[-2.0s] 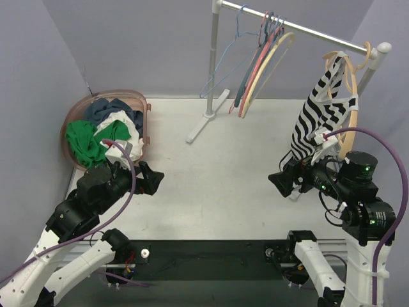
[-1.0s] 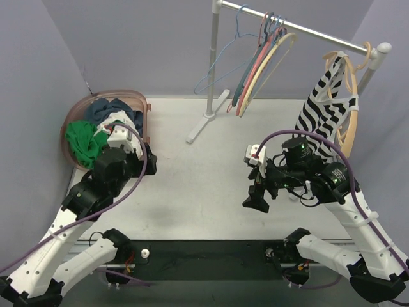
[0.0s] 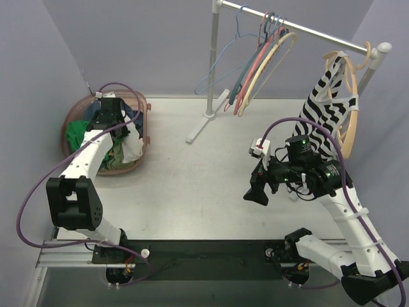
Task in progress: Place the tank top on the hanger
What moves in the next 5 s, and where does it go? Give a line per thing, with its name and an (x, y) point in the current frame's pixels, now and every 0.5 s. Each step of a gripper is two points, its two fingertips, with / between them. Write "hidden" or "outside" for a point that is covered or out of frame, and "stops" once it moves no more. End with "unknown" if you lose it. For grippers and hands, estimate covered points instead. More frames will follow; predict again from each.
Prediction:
green tank top: (93, 141) (87, 123) (124, 103) (197, 147) (234, 196) (206, 186) (206, 186) (206, 186) (206, 186) (205, 184) (223, 183)
robot's left gripper: (118, 134)/(120, 133) (92, 93)/(92, 93) (128, 31)/(128, 31) (219, 66)/(219, 66) (172, 136)/(173, 136) (164, 153)/(186, 158) (207, 205)/(223, 213) (215, 206)/(229, 213) (216, 211)/(216, 212) (197, 212)/(198, 212) (191, 166)/(192, 166)
robot's right gripper: (244, 197)/(251, 176) (245, 195)/(253, 174) (247, 193)/(255, 172) (255, 194)/(265, 172) (256, 199)/(266, 179) (256, 215)/(261, 197) (246, 208)/(251, 198) (243, 208)/(249, 201) (247, 206)/(250, 203) (252, 197)/(252, 197) (273, 162)/(273, 161)

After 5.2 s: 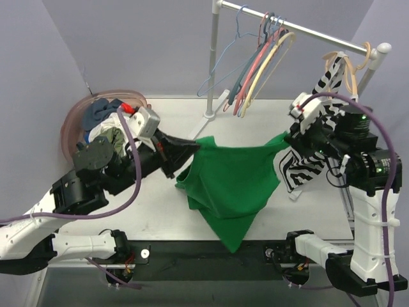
green tank top: (229, 183) (233, 145) (225, 154) (220, 180) (222, 185) stops
cream hanger with metal hook: (267, 72) (267, 72) (267, 72) (267, 72) (267, 72) (267, 72) (267, 72) (267, 72) (268, 71) (272, 72) (284, 70)
robot's left gripper: (199, 143)/(199, 144) (191, 90)/(191, 90) (187, 142)/(187, 143) (192, 215)/(194, 216) (186, 175)/(198, 183) (224, 110)/(237, 118) (247, 88)/(264, 95) (245, 92)/(263, 99) (251, 93)/(262, 98) (256, 96)/(260, 98) (265, 95)/(269, 97)
robot's right gripper: (284, 138)/(285, 137) (295, 107)/(296, 107) (282, 152)/(282, 152) (267, 198)/(269, 195) (266, 190)/(274, 178) stops

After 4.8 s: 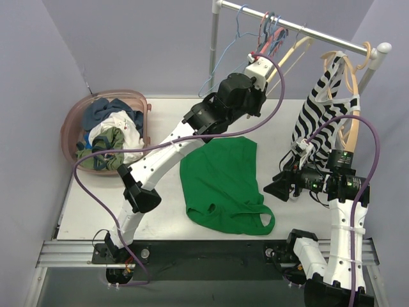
cream hanger with metal hook: (280, 74) (291, 64) (276, 90) (236, 143) (213, 165) (194, 145) (191, 141) (193, 141) (188, 141) (215, 149) (238, 171)
robot's left gripper: (262, 96)/(265, 97) (269, 92)/(273, 94) (247, 119)/(250, 121) (195, 169)/(197, 171) (187, 189)/(190, 191) (179, 176)/(182, 177) (185, 175)/(189, 176) (191, 173)/(195, 173) (193, 171)/(198, 171) (193, 177)/(212, 191) (181, 179)/(194, 198)
robot's right gripper: (264, 188)/(271, 179) (264, 188)/(271, 180) (266, 190)/(273, 180) (260, 197)/(265, 185) (241, 180)/(248, 174) (208, 163)/(222, 156) (190, 148)/(207, 144) (182, 146)/(199, 141) (183, 143)/(185, 142) (212, 150)/(214, 149) (247, 177)/(248, 176)

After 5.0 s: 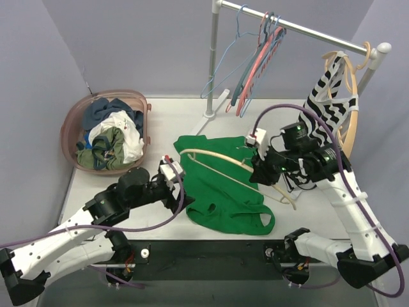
cream hanger with metal hook: (239, 172) (259, 187) (262, 190) (263, 191) (263, 191) (264, 192) (265, 194) (265, 198) (265, 202) (268, 204) (260, 209)
robot's left gripper: (183, 181)/(196, 200) (197, 210)/(208, 219) (204, 207)/(215, 208) (211, 206)/(221, 205) (207, 208)/(220, 206) (213, 208)/(223, 206) (213, 207)/(213, 207) (195, 206)/(195, 206) stops
robot's right gripper: (250, 180)/(251, 178) (269, 195)/(270, 193) (271, 198)/(271, 196) (271, 199)/(271, 197) (271, 199)/(272, 197) (271, 199)/(272, 198) (275, 203)/(275, 201) (276, 204)/(277, 202) (275, 205)/(275, 203) (275, 208)/(275, 206) (267, 213)/(267, 211)

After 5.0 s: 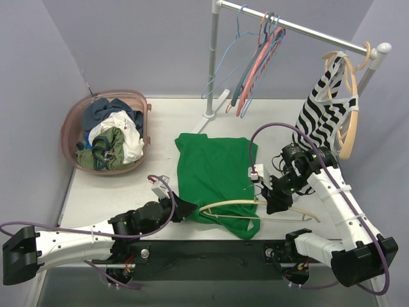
green tank top: (218, 182) (218, 182) (217, 180) (212, 178) (212, 178) (211, 177) (210, 179) (209, 181) (206, 185) stops
cream hanger with metal hook: (259, 210) (260, 209) (248, 202) (233, 192) (229, 183) (229, 185) (227, 194) (223, 192) (189, 189) (176, 181) (170, 180)
robot's left gripper: (196, 205)/(196, 205) (195, 203)/(195, 203) (201, 198)/(201, 198) (201, 186)/(201, 186) (170, 175)/(185, 178) (187, 156)/(199, 183) (221, 184)/(221, 199) (210, 195)/(211, 198) (185, 193)/(187, 194) (175, 187)/(178, 187) (169, 185)/(172, 185)
robot's right gripper: (267, 213)/(267, 211) (265, 212)/(265, 211) (253, 208)/(253, 207) (243, 199)/(243, 197) (246, 192)/(246, 190) (244, 192)/(243, 190) (246, 199)/(246, 197) (245, 197)/(243, 186) (236, 204)/(233, 188) (203, 229)/(202, 215) (190, 222)/(196, 214)

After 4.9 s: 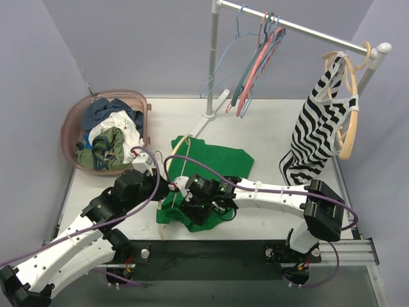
green tank top: (203, 183) (203, 182) (202, 181) (205, 180) (205, 181) (204, 182) (203, 182) (206, 179) (210, 179) (213, 178) (213, 178)
cream hanger with metal hook: (171, 180) (168, 179) (170, 177) (185, 168) (186, 172) (180, 176) (180, 177) (196, 172) (206, 174) (209, 176) (208, 179)
robot's left gripper: (170, 185)/(173, 185) (166, 185)/(169, 185) (167, 186)/(170, 186) (181, 179)/(184, 180) (182, 182)/(184, 183) (177, 185)/(179, 186) (176, 187)/(178, 189) (181, 191)/(183, 193) (187, 193)/(189, 196) stops
robot's right gripper: (193, 223)/(197, 214) (190, 222)/(196, 214) (209, 202)/(209, 201) (237, 174)/(242, 163) (222, 195)/(229, 182) (210, 207)/(221, 197) (219, 196)/(219, 196) (249, 165)/(249, 165) (262, 152)/(262, 152) (266, 150)/(266, 150) (268, 149)/(268, 148)

